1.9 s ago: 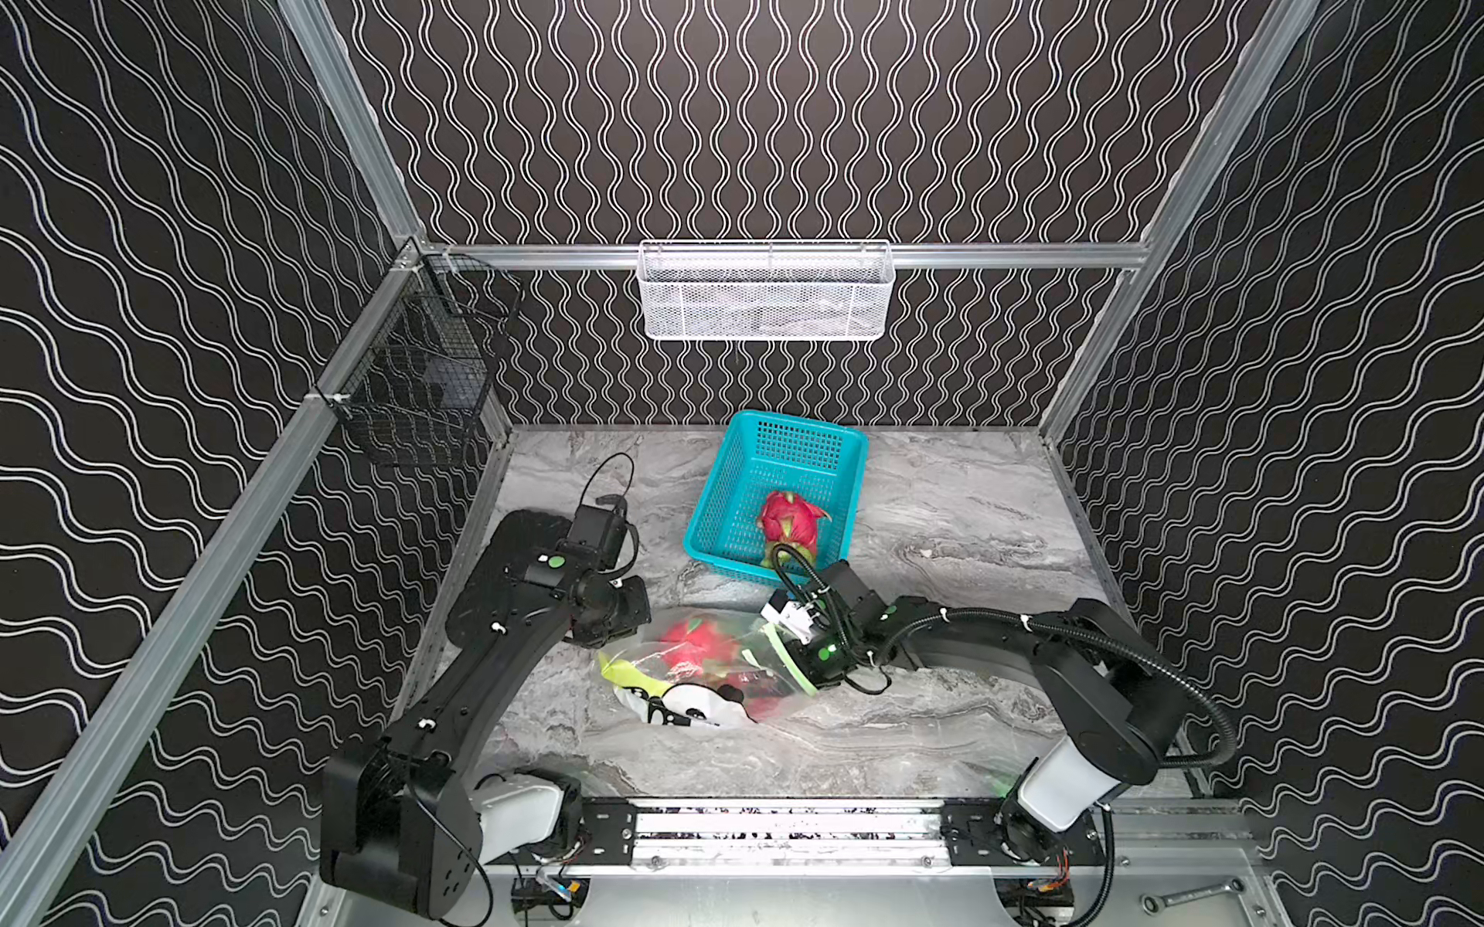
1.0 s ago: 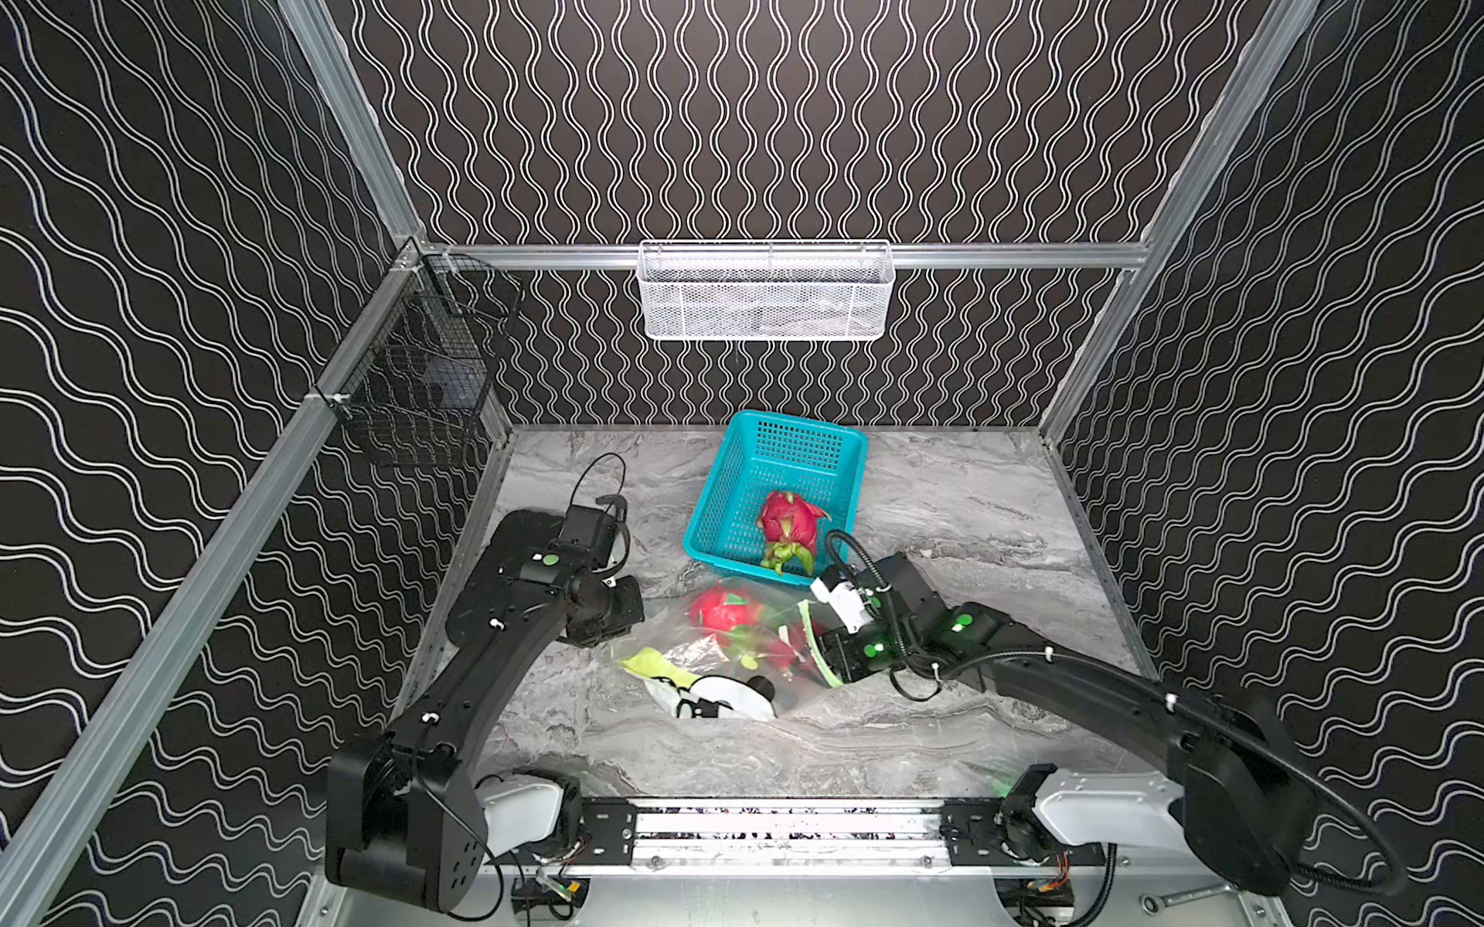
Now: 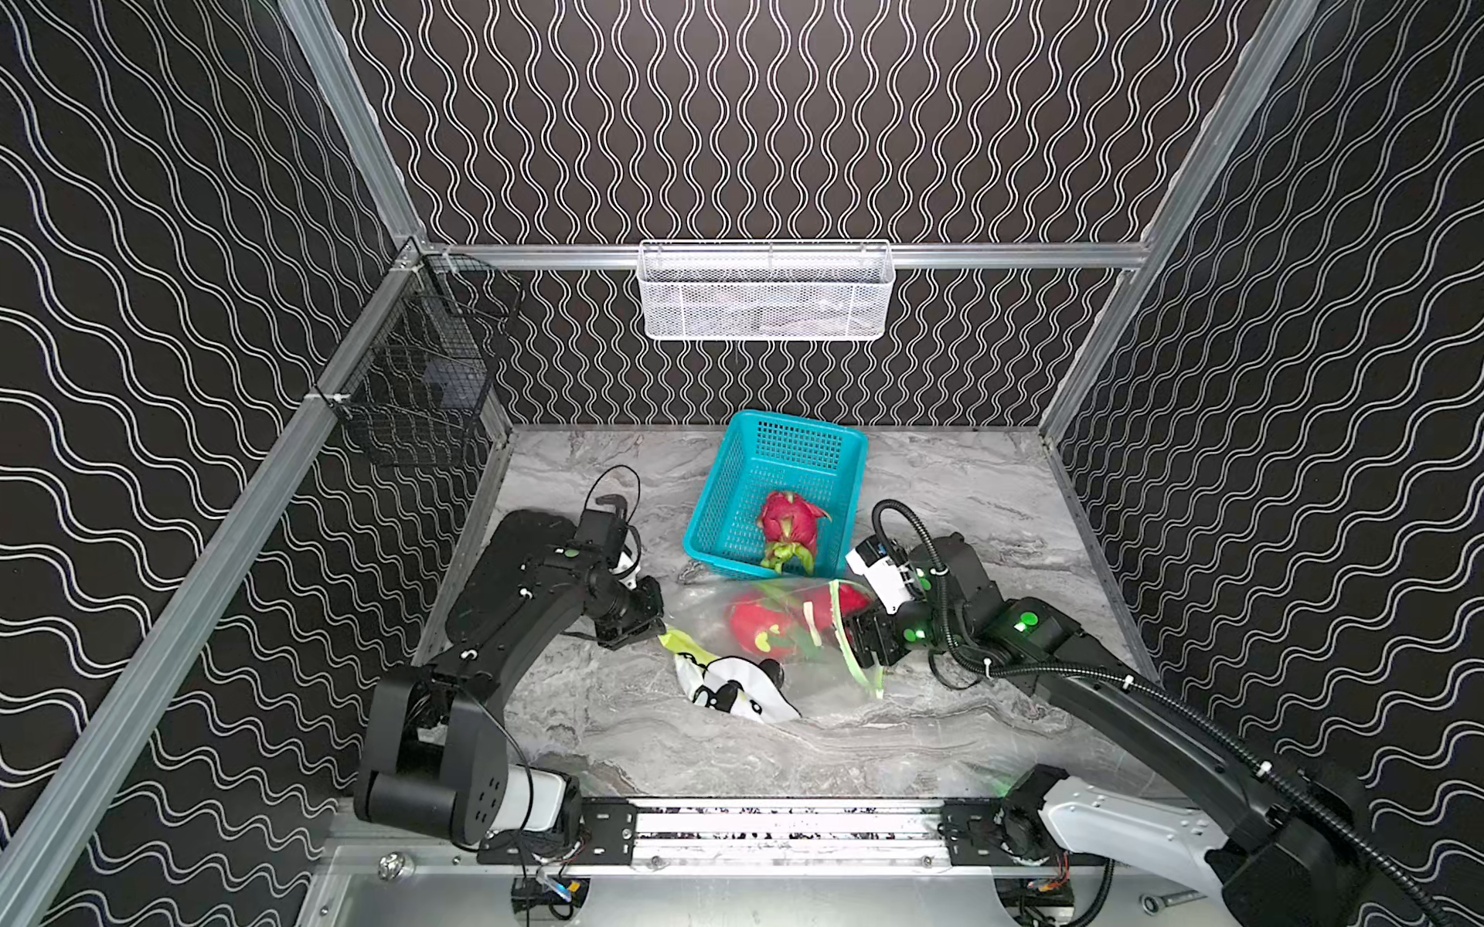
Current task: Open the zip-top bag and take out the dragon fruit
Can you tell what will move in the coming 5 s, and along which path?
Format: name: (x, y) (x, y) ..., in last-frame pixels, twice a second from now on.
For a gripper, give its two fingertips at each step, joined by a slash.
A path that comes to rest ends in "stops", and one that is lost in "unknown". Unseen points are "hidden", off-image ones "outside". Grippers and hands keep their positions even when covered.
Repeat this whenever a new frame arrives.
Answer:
clear zip-top bag with panda print: (772, 649) (763, 630) (765, 630) (767, 633) (770, 633) (772, 635) (765, 640) (765, 637) (755, 631) (737, 625) (729, 622)
dark red dragon fruit: (830, 610) (900, 633) (883, 496) (805, 455) (809, 477) stops
red dragon fruit with long green leaves: (768, 628) (758, 623) (758, 621) (758, 619) (761, 619) (761, 619) (758, 621) (756, 619) (749, 617) (731, 612) (718, 608)
robot's left gripper: (663, 630)/(664, 629) (645, 602)/(645, 602) (650, 599)/(651, 598) (653, 594)/(654, 593) (654, 594)/(655, 594) (659, 592)/(659, 591) (658, 597)/(659, 597) (658, 599)/(659, 599) (661, 599)/(661, 598) (665, 603)/(665, 603) (661, 592)/(662, 592)
robot's right gripper: (826, 636)/(858, 617) (896, 657)/(940, 662) (872, 519)/(916, 528) (797, 458)/(827, 466) (826, 426)/(867, 437) (891, 574)/(926, 590) (836, 641)/(866, 662) (791, 638)/(825, 658) (761, 640)/(795, 643) (727, 641)/(766, 629) (723, 621)/(749, 611)

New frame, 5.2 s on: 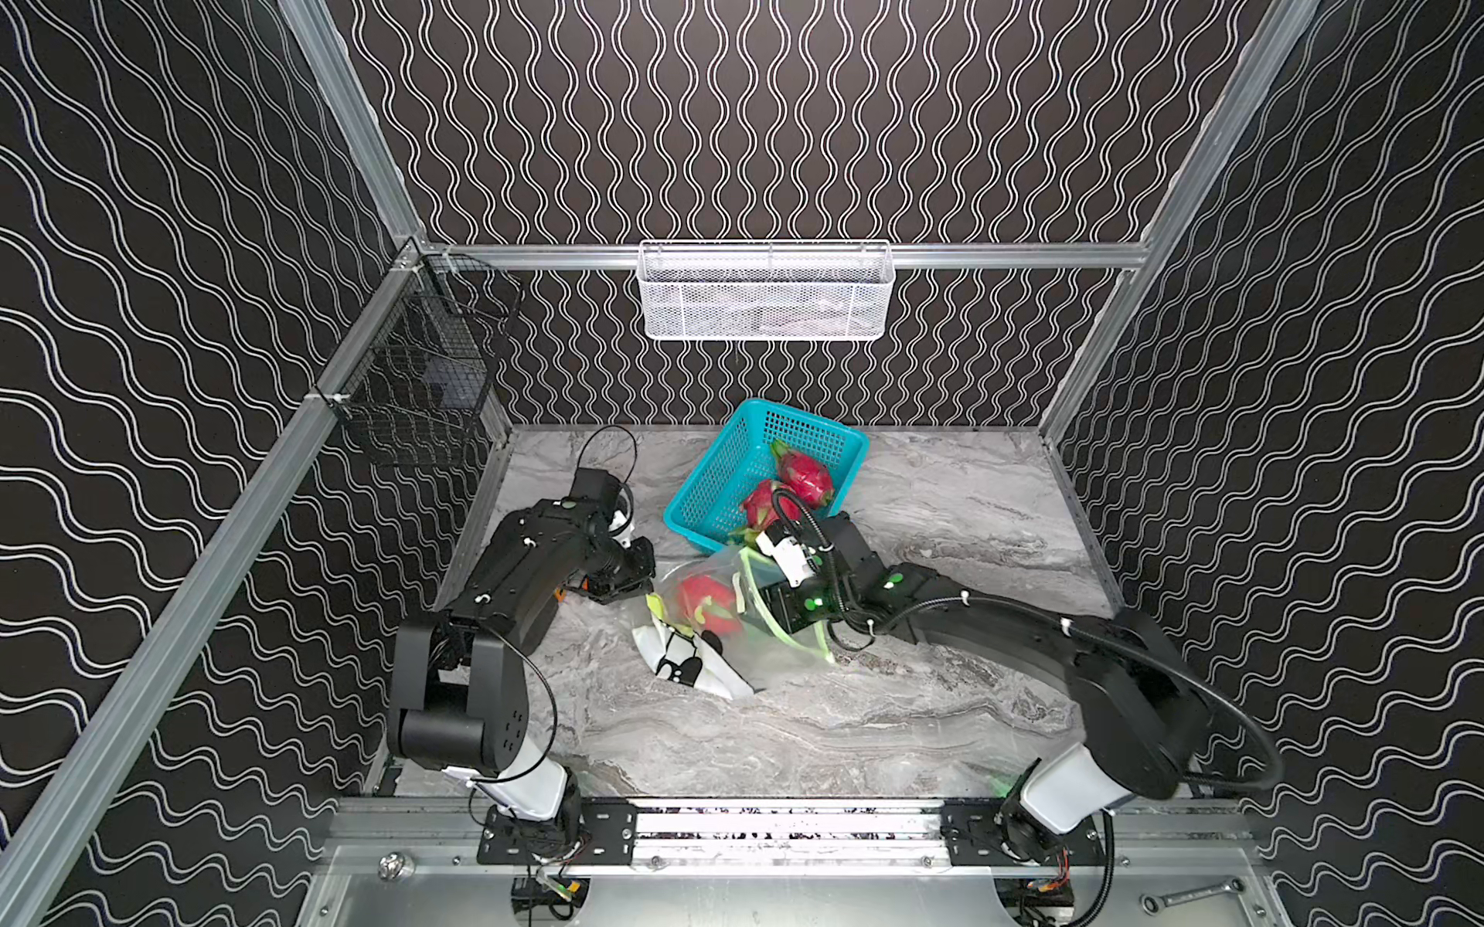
clear zip-top bag with panda print: (730, 621) (730, 625) (724, 623) (722, 622) (735, 621) (755, 616) (765, 621) stops
red dragon fruit with long green leaves: (716, 607) (723, 610) (712, 608) (703, 606) (737, 598) (805, 575) (865, 552) (871, 468) (817, 455) (772, 453) (745, 463)
robot's left gripper: (651, 589)/(652, 589) (651, 589)/(651, 589) (660, 589)/(660, 588) (682, 591)/(682, 591) (662, 592)/(663, 592) (639, 598)/(640, 598) (645, 593)/(645, 593) (638, 555)/(686, 537) (618, 550)/(668, 532) (608, 571)/(661, 554) (608, 573)/(661, 556)
robot's right gripper: (740, 614)/(767, 604) (760, 651)/(796, 635) (712, 625)/(748, 605) (690, 633)/(727, 610) (720, 623)/(752, 604) (792, 606)/(826, 596) (835, 558)/(864, 555) (847, 460)/(870, 475) (781, 432)/(798, 461) (788, 398)/(810, 429) (872, 447)/(906, 464)

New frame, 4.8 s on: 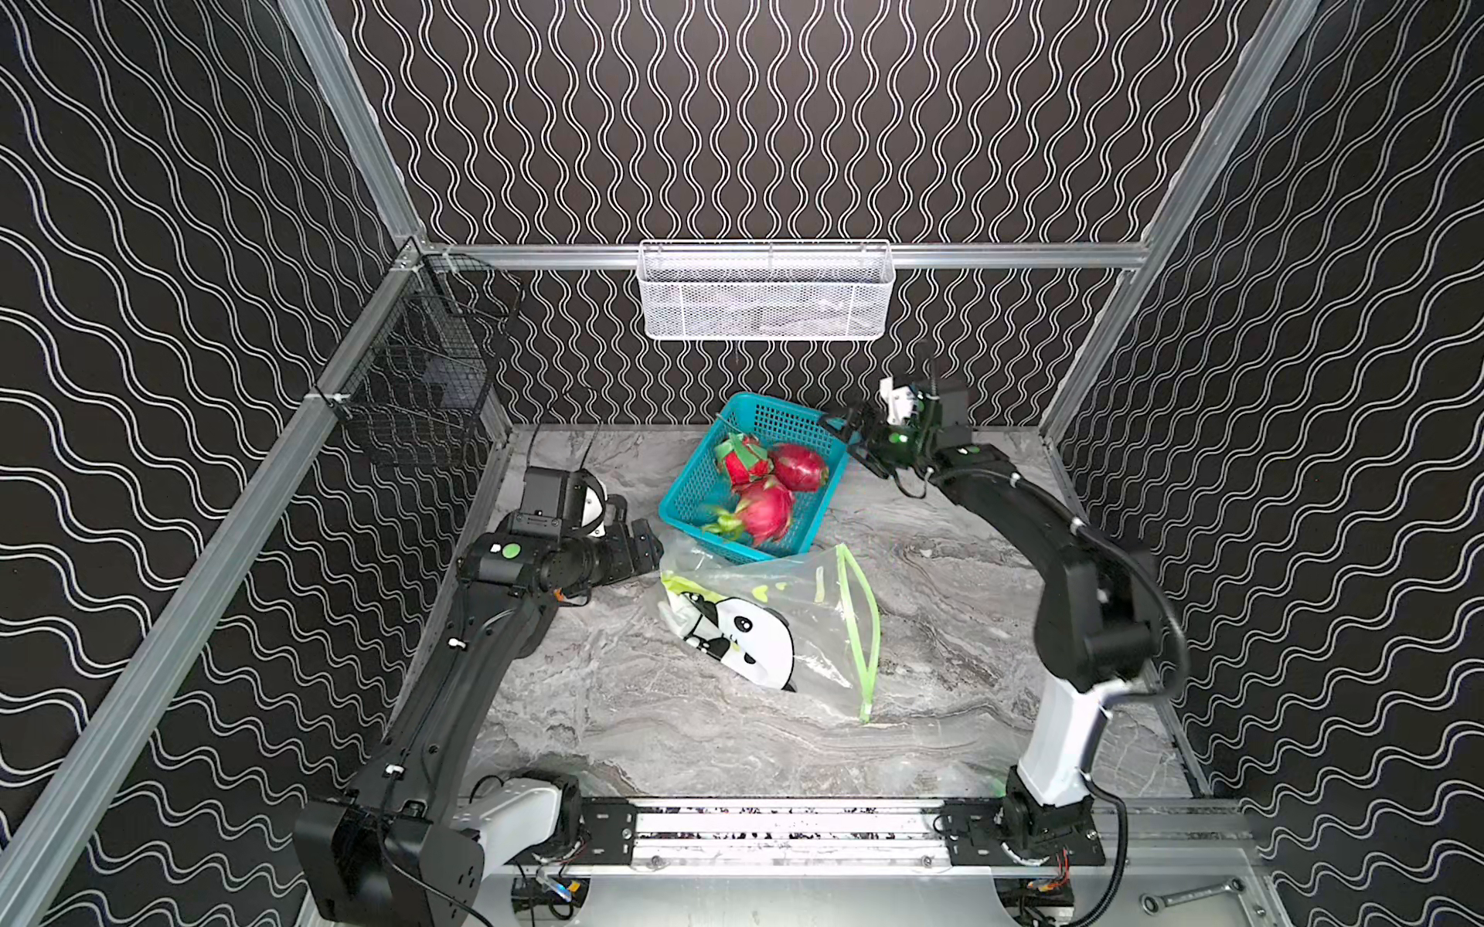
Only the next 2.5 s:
robot's left gripper: (608, 567)/(662, 550) (594, 584)/(647, 569) (576, 560)/(634, 560) (573, 570)/(628, 572) (578, 557)/(632, 563) (578, 553)/(632, 558)
robot's right gripper: (820, 420)/(847, 447) (913, 518)/(965, 522) (955, 536)/(1010, 544) (949, 556)/(1003, 559) (951, 556)/(1004, 558) (965, 546)/(1021, 556)

